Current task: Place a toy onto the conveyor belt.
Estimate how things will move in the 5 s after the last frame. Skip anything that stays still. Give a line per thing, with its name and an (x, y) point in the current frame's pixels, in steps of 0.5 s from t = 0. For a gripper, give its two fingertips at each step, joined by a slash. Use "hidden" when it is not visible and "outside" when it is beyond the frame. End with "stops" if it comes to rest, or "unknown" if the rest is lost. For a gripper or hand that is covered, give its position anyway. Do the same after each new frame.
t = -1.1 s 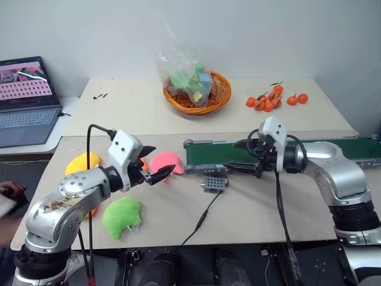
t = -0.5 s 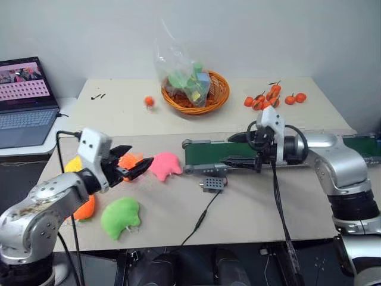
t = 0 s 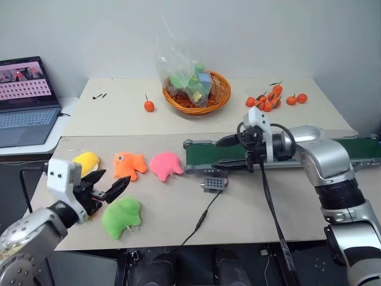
orange carrot plush toy: (81, 203) (81, 203) (81, 203) (81, 203) (79, 199) (74, 189) (69, 179) (79, 164) (123, 154) (167, 144) (192, 144)
left gripper: (106, 170)/(130, 176) (64, 208)/(86, 197) (67, 217)/(82, 206) (64, 216)/(71, 209) (67, 208)/(68, 201) (68, 196)/(68, 190) (69, 185)/(69, 179) (82, 169)/(81, 163) (125, 157)/(126, 151) (168, 145)/(170, 139) (191, 146)/(194, 141)
right gripper: (215, 144)/(211, 166) (208, 150)/(206, 170) (207, 150)/(204, 171) (206, 150)/(204, 171) (210, 147)/(209, 169) (216, 146)/(213, 168) (221, 145)/(217, 167) (224, 144)/(220, 166) (229, 143)/(222, 165) (233, 142)/(224, 165) (238, 142)/(228, 164)

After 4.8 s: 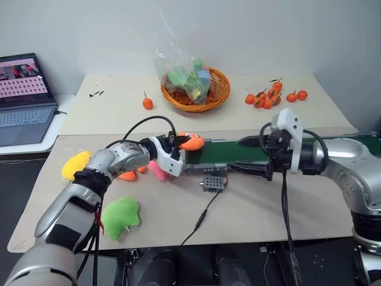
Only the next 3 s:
orange carrot plush toy: (189, 142) (198, 148) (210, 150) (242, 147) hidden hidden hidden
left gripper: (189, 143)/(191, 138) (196, 146)/(197, 145) (203, 134)/(197, 154) (177, 122)/(186, 147) (145, 135)/(163, 153) (145, 133)/(163, 151) (144, 131)/(163, 149)
right gripper: (236, 142)/(226, 165) (241, 142)/(230, 164) (242, 140)/(232, 162) (239, 138)/(229, 159) (224, 133)/(217, 155) (221, 133)/(215, 155) (218, 133)/(213, 155)

